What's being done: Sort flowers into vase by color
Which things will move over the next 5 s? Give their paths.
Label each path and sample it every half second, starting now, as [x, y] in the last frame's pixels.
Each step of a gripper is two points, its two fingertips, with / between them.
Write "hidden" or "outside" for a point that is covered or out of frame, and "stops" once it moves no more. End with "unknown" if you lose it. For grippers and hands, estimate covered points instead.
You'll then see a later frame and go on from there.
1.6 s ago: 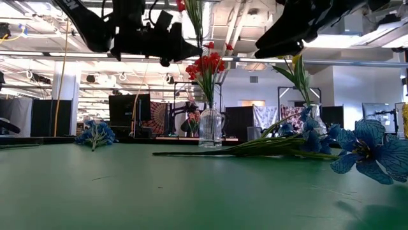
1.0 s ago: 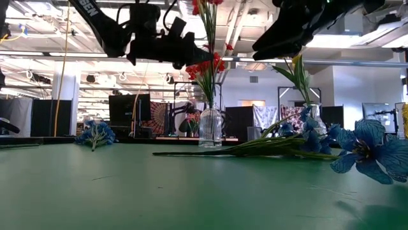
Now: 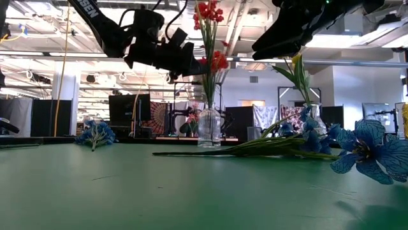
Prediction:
red flower bunch: [210, 45] [210, 51] [213, 57] [219, 63] [221, 65] [220, 64] [215, 68] stops
robot's left gripper: [211, 72]/[211, 72] [208, 79]/[208, 79] [211, 94]/[211, 94] [212, 99]/[212, 99] [212, 102]/[215, 100] [210, 100]/[212, 98] [210, 94]/[212, 93] [199, 91]/[201, 90] [181, 102]/[181, 100] [164, 81]/[163, 78] [123, 27]/[119, 16]
robot's right gripper: [251, 48]/[251, 58] [251, 48]/[251, 58] [251, 48]/[252, 58] [252, 48]/[252, 57] [252, 48]/[252, 57] [252, 48]/[252, 58] [255, 52]/[254, 61] [255, 52]/[254, 61] [255, 52]/[254, 61] [257, 49]/[255, 59] [262, 41]/[259, 54]

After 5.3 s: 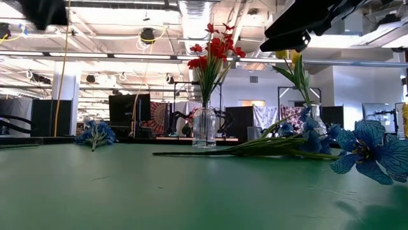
red flower bunch: [6, 146] [6, 146] [6, 146] [6, 146] [7, 146] [11, 147] hidden [36, 96] [67, 87] [65, 88] [81, 50]
robot's left gripper: [41, 31]/[36, 15] outside outside outside outside outside outside [139, 64]/[139, 64] [182, 46]/[182, 46] [177, 49]/[177, 49] [175, 42]/[175, 42]
robot's right gripper: [264, 36]/[259, 50] [264, 37]/[259, 50] [264, 38]/[259, 50] [264, 41]/[259, 53] [265, 42]/[260, 54] [266, 42]/[260, 54] [265, 41]/[259, 53] [283, 39]/[263, 42] [227, 51]/[219, 17] [193, 55]/[188, 25] [190, 41]/[190, 38]

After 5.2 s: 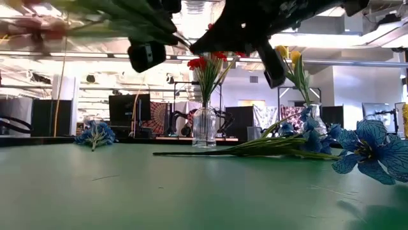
red flower bunch: [92, 22] [207, 1] [215, 1] [223, 1] [227, 1] [226, 1] [224, 1] [225, 1] [224, 1] [204, 5] [178, 10]
robot's left gripper: [177, 40]/[177, 34] [206, 22]/[203, 5] outside outside outside outside outside outside outside [207, 15]/[207, 15] [190, 48]/[190, 48]
robot's right gripper: [191, 48]/[191, 47] [223, 35]/[223, 35] outside outside outside outside outside outside outside [242, 5]/[237, 21] [245, 23]/[240, 38]

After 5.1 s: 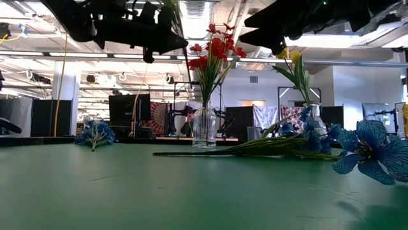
red flower bunch: [173, 11] [175, 22] [176, 26] [179, 36] [179, 32] [178, 28] [186, 28] [190, 37] [191, 44] [190, 48] [191, 51]
robot's left gripper: [188, 45]/[188, 45] [194, 53]/[194, 53] [194, 55]/[194, 55] [197, 66]/[197, 66] [197, 60]/[197, 60] [196, 55]/[196, 55] [202, 54]/[202, 54] [207, 66]/[207, 66] [206, 83]/[206, 83] [204, 92]/[204, 92] [205, 93]/[205, 93]

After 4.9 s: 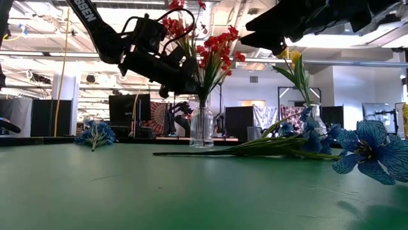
ribbed clear glass vase: [201, 127] [202, 127] [202, 127] [201, 127] [195, 126] [191, 126] stops
red flower bunch: [215, 70] [218, 70] [217, 70] [215, 68] [210, 66] stops
short red flower bunch: [207, 82] [209, 82] [208, 82] [207, 82] [200, 82] [196, 82] stops
red flower bunch: [189, 51] [196, 52] [194, 54] [192, 54] [186, 53] [183, 52] [182, 51] [181, 50] [179, 51] [175, 51] [174, 51]
robot's left gripper: [204, 94]/[204, 94] [206, 95]/[208, 94] [202, 101]/[204, 100] [199, 106]/[202, 105] [190, 97]/[192, 96] [193, 93]/[195, 92] [183, 87]/[186, 85] [170, 95]/[168, 92] [160, 83]/[158, 82] [151, 33]/[150, 27] [145, 16]/[139, 4]
robot's right gripper: [245, 26]/[240, 40] [245, 27]/[240, 40] [246, 27]/[240, 40] [246, 30]/[241, 43] [246, 30]/[241, 43] [247, 35]/[242, 47] [247, 36]/[242, 48] [246, 36]/[241, 49] [246, 36]/[241, 49] [246, 35]/[241, 49] [246, 32]/[242, 48]

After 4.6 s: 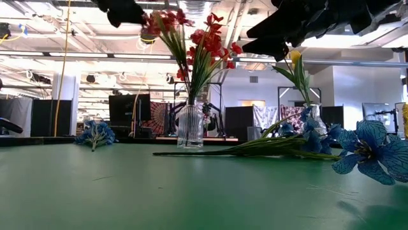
long-stemmed blue flower bunch: [277, 142] [277, 142] [277, 142] [277, 142] [277, 142] [277, 142] [278, 142] [278, 121] [277, 86] [276, 51] [262, 26]
robot's left gripper: [148, 24]/[146, 16] [141, 25]/[134, 13] [130, 29]/[117, 11] [159, 85]/[146, 77] [204, 140]/[205, 147] [212, 151]/[215, 152] [214, 165]/[216, 166] [220, 155]/[220, 155] [223, 108]/[223, 108] [243, 69]/[244, 69] outside
robot's right gripper: [246, 34]/[242, 48] [247, 32]/[243, 49] [262, 39]/[254, 58] [300, 48]/[281, 69] [338, 82]/[315, 100] [320, 91]/[303, 104] [319, 91]/[302, 104] [318, 82]/[301, 97] outside/[294, 16] outside [328, 3]/[309, 28]

